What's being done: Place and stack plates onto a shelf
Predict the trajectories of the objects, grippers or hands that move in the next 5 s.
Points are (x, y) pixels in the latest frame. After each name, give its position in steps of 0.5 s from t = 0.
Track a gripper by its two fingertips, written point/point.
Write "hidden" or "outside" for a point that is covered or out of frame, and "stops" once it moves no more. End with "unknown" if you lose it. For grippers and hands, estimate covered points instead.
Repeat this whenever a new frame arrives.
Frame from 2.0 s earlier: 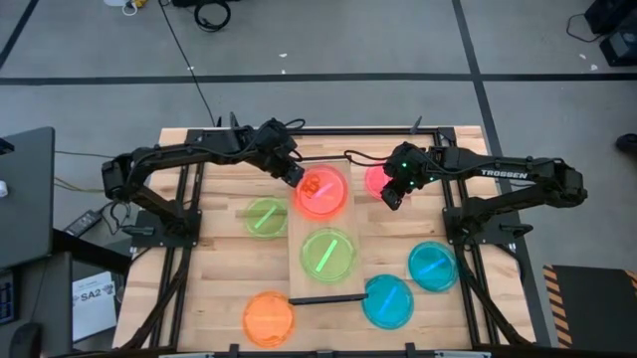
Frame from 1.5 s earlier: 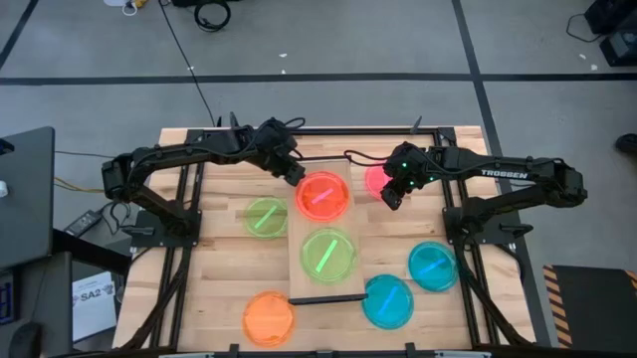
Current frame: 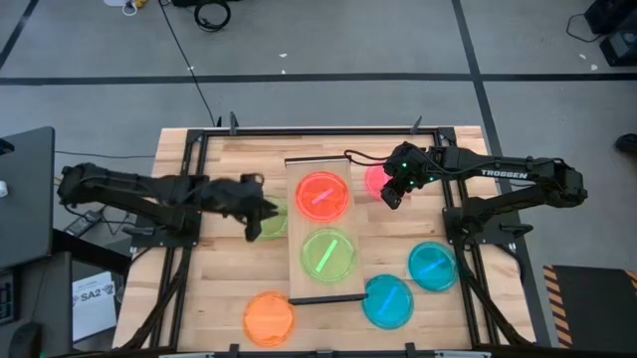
translucent pink plate: (386, 180) (386, 180) (386, 180) (386, 180) (386, 180) (386, 180) (385, 179) (382, 175) (382, 175) (384, 167) (383, 159)
robot's left gripper: (277, 208)/(278, 214) (276, 229)/(276, 235) stops
robot's right gripper: (381, 192)/(384, 188) (384, 179)/(387, 176) (397, 158)/(401, 155) (398, 157)/(403, 154) (394, 165)/(398, 163) (391, 167)/(395, 165) (392, 168)/(395, 166) (394, 167)/(394, 166) (395, 165)/(395, 165) (401, 151)/(401, 151) (405, 139)/(405, 139)

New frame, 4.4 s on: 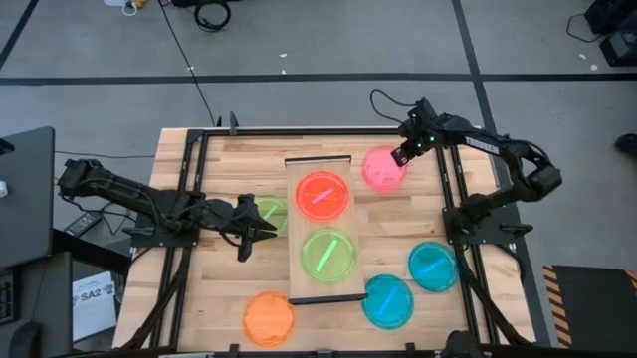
translucent pink plate: (384, 168) (383, 161) (382, 153) (371, 171) (360, 196) (349, 226) (337, 249) (331, 257) stops
robot's right gripper: (399, 154)/(399, 154) (405, 140)/(405, 140) (399, 144)/(399, 144) (387, 160)/(387, 160) (372, 176)/(372, 176) (360, 208)/(360, 208) (349, 228)/(349, 228) (342, 238)/(342, 238) stops

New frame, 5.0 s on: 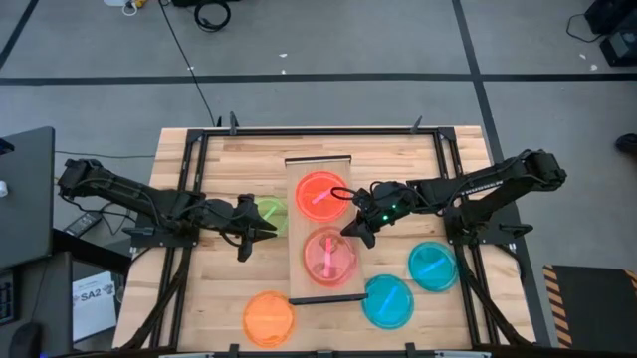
robot's left gripper: (277, 229)/(277, 235) (277, 229)/(277, 235) (277, 229)/(277, 235) (277, 229)/(277, 235) (277, 229)/(277, 235) (277, 229)/(277, 235) (278, 224)/(278, 230) (270, 202)/(272, 206) (253, 215)/(256, 219) (259, 245)/(260, 250) (251, 279)/(251, 284)
robot's right gripper: (341, 234)/(341, 233) (341, 234)/(341, 233) (341, 235)/(341, 233) (341, 236)/(342, 232) (343, 233)/(343, 229) (349, 224)/(348, 219) (375, 221)/(375, 215) (390, 232)/(390, 225) (391, 235)/(391, 228) (389, 240)/(389, 233) (384, 243)/(385, 237)

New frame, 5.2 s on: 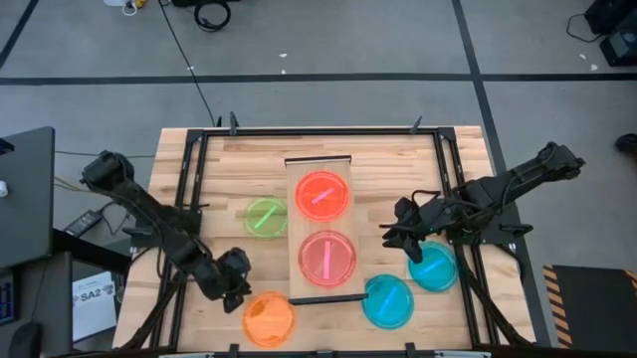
translucent orange plate: (269, 319) (269, 319) (269, 319) (269, 319) (265, 325) (261, 327) (251, 332) (282, 284) (307, 215) (315, 190) (320, 192)
robot's left gripper: (250, 288)/(251, 293) (251, 294)/(253, 298) (256, 298)/(257, 303) (256, 299)/(257, 302) (255, 303)/(255, 304) (251, 305)/(251, 305) (243, 306)/(243, 306) (266, 262)/(266, 262) (282, 204)/(282, 204) (287, 180)/(287, 180) (299, 189)/(299, 189)

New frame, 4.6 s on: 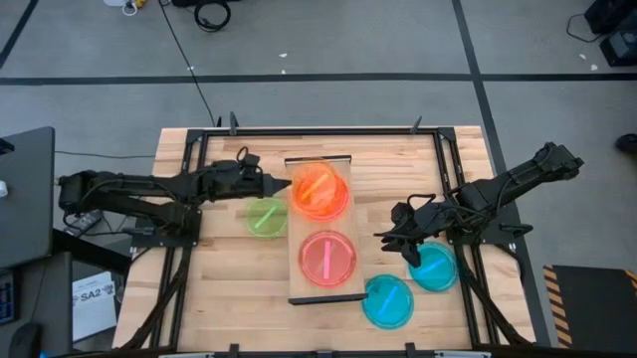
robot's left gripper: (291, 182)/(291, 182) (299, 190)/(300, 190) (300, 189)/(301, 189) (299, 188)/(301, 188) (297, 185)/(302, 185) (301, 173)/(305, 174) (301, 174)/(304, 178) (303, 198)/(305, 206) (303, 210)/(304, 219) stops
robot's right gripper: (382, 249)/(382, 243) (382, 249)/(382, 242) (382, 249)/(382, 243) (382, 249)/(382, 243) (382, 249)/(382, 242) (382, 249)/(382, 242) (383, 251)/(383, 244) (408, 249)/(409, 242) (414, 250)/(414, 243) (422, 248)/(422, 241) (420, 248)/(420, 241)

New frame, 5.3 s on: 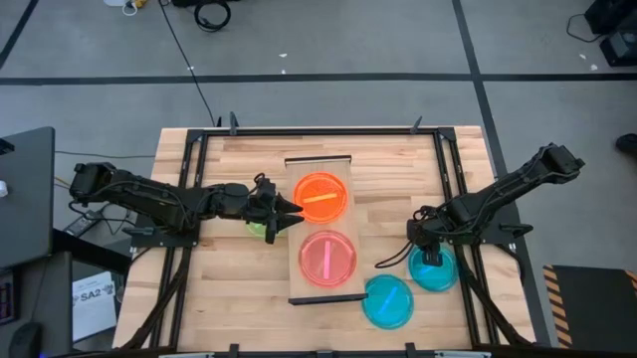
translucent blue plate: (433, 266) (433, 266) (433, 266) (422, 267) (421, 268) (415, 267) (412, 253) (390, 240) (369, 237) (349, 247) (329, 257)
translucent blue plate: (387, 301) (387, 301) (387, 301) (387, 301) (387, 301) (394, 313) (393, 319) stops
robot's right gripper: (419, 249)/(419, 241) (420, 251)/(420, 244) (419, 251)/(419, 244) (419, 249)/(419, 246) (419, 248)/(419, 248) (415, 244)/(415, 244) (418, 230)/(418, 230) (405, 209)/(405, 209) (375, 208)/(375, 208) (354, 230)/(354, 230) (346, 234)/(346, 234)

